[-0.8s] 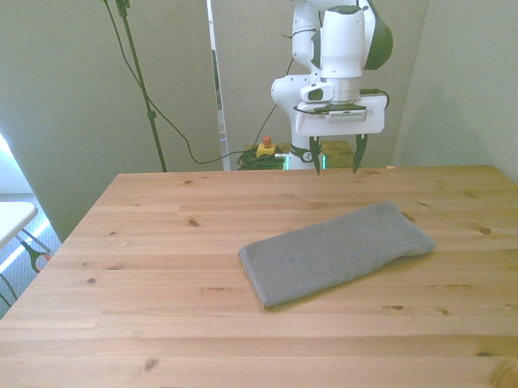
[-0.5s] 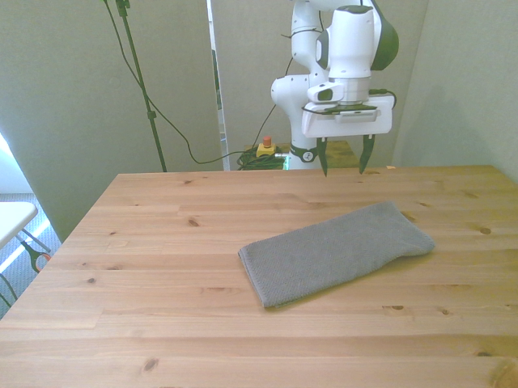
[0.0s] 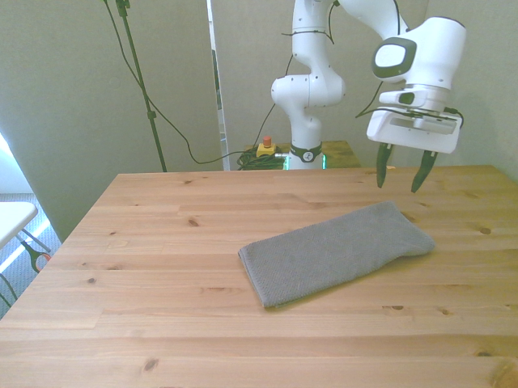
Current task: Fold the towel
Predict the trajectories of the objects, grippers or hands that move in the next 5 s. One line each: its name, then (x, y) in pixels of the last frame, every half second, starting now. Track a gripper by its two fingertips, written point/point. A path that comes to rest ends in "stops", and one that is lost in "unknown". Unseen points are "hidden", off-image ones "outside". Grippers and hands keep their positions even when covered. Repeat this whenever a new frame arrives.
gray towel: (332, 252) (332, 252) (332, 252) (332, 252) (332, 252) (332, 252) (332, 252) (327, 251) (318, 248) (309, 246) (289, 253)
gripper: (380, 184)/(411, 189) (402, 207)/(428, 212) (401, 211)/(426, 216) (383, 209)/(404, 221) (381, 210)/(402, 222) (382, 213)/(404, 225) (393, 220)/(404, 225) (397, 214)/(401, 215) (361, 189)/(361, 189) (311, 169)/(311, 169) (262, 204)/(262, 204)

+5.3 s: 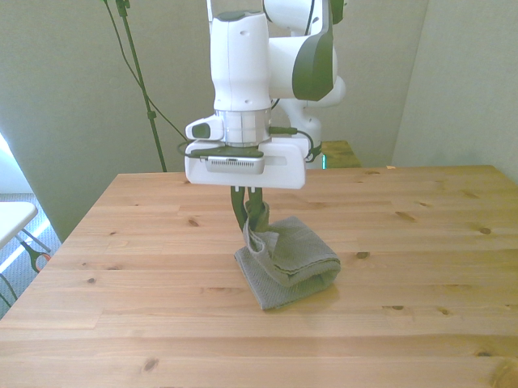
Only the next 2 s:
gray towel: (286, 259) (284, 260) (275, 263) stops
gripper: (248, 234)/(248, 234) (245, 239)/(245, 239) (238, 212)/(258, 214) (303, 174)/(341, 173) (315, 161)/(347, 160)

